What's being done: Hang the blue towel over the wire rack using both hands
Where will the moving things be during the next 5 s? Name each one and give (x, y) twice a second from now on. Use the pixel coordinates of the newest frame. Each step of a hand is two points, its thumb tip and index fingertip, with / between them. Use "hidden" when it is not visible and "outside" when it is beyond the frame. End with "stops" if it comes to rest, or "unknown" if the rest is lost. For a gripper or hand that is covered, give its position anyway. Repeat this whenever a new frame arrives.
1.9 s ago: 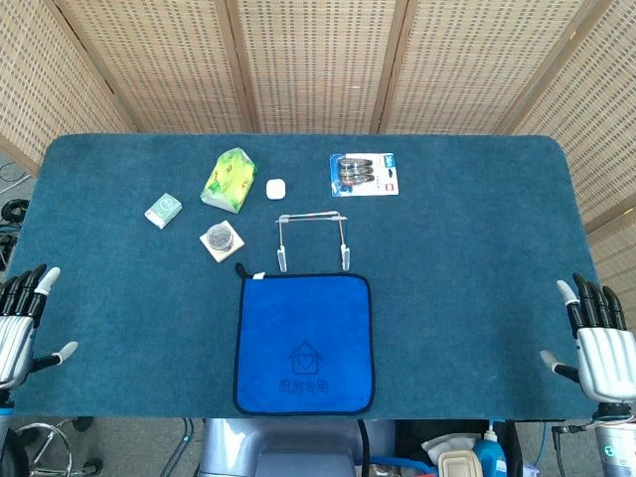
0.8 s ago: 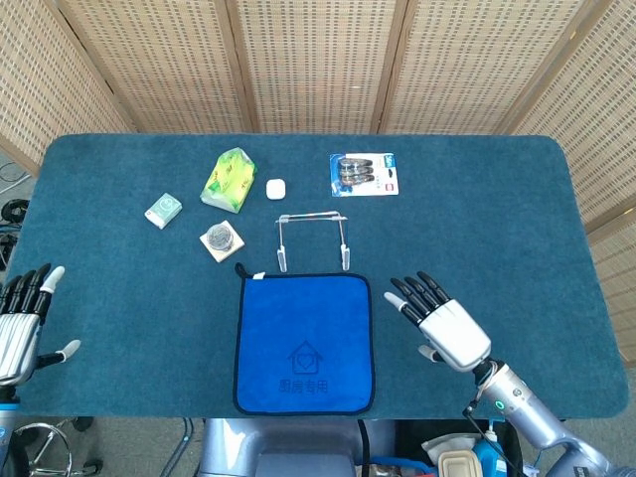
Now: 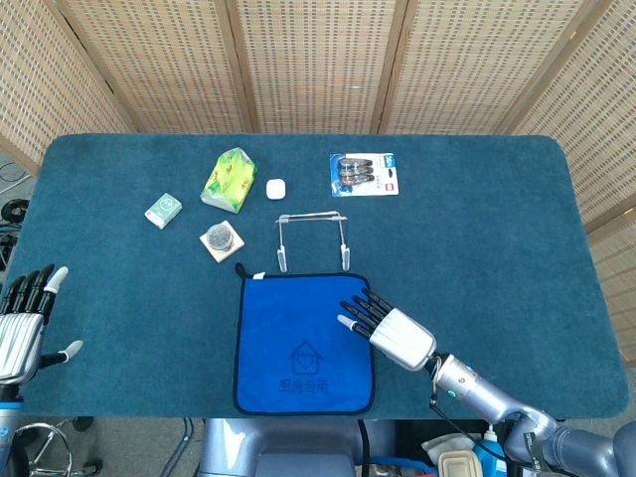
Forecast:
left robot hand: (81, 342)/(67, 268) (81, 342)/(66, 267) (81, 341)/(66, 267) (81, 341)/(66, 266) (81, 341)/(66, 266) (92, 342)/(82, 269) (142, 336)/(158, 269) (212, 344)/(250, 302) (221, 348)/(262, 314) (229, 347)/(270, 315) (237, 344)/(275, 316)
right robot hand: (382, 349)/(339, 317) (373, 344)/(331, 314) (364, 341)/(321, 316) (353, 339)/(309, 314) (339, 337)/(312, 323) (331, 337)/(315, 330) (331, 333)/(319, 327) (337, 332)/(326, 327) (340, 332)/(329, 327) (342, 331)/(331, 326) (345, 330)/(334, 325)

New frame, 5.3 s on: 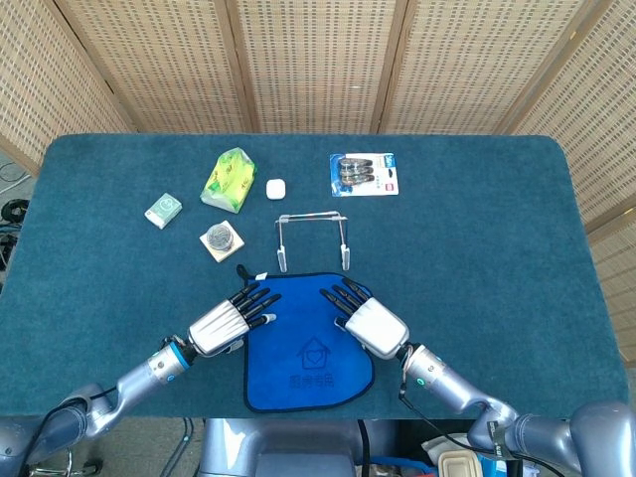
blue towel: (308, 342) (310, 341) (312, 340) (313, 338) (313, 333) (311, 302) (311, 260) (313, 231) (311, 225) (314, 231) (315, 234)
left robot hand: (242, 342)/(275, 317) (248, 339)/(272, 320) (253, 336)/(268, 323) (255, 328)/(264, 319) (255, 317)/(259, 312) (245, 287)/(249, 281) (241, 237)/(245, 230) (241, 203)/(245, 196) (240, 199)/(243, 192) (246, 202)/(249, 196) (246, 206)/(249, 199)
right robot hand: (347, 329)/(337, 324) (349, 328)/(339, 323) (351, 327)/(342, 321) (351, 323)/(343, 317) (350, 317)/(343, 311) (344, 282)/(337, 274) (350, 233)/(343, 223) (352, 199)/(345, 189) (351, 193)/(344, 183) (355, 198)/(350, 189) (358, 203)/(353, 194)

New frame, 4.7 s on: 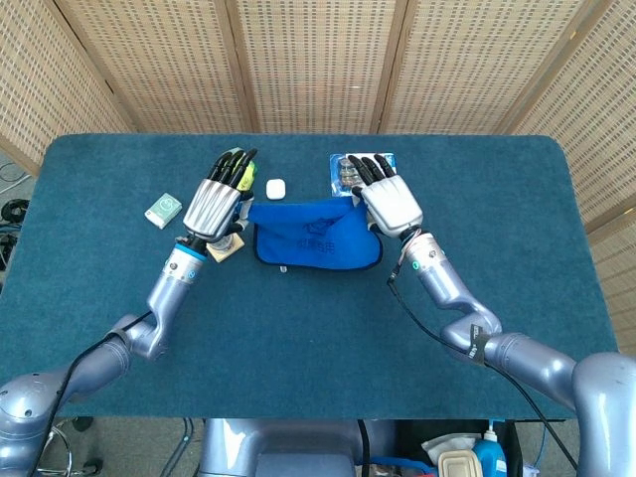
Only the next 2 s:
left robot hand: (248, 204)/(251, 198) (245, 207)/(247, 200) (241, 213)/(244, 202) (231, 225)/(242, 188) (219, 237)/(242, 167)
right robot hand: (358, 203)/(353, 194) (359, 203)/(354, 194) (370, 219)/(359, 185) (380, 231)/(364, 174) (384, 233)/(364, 169)

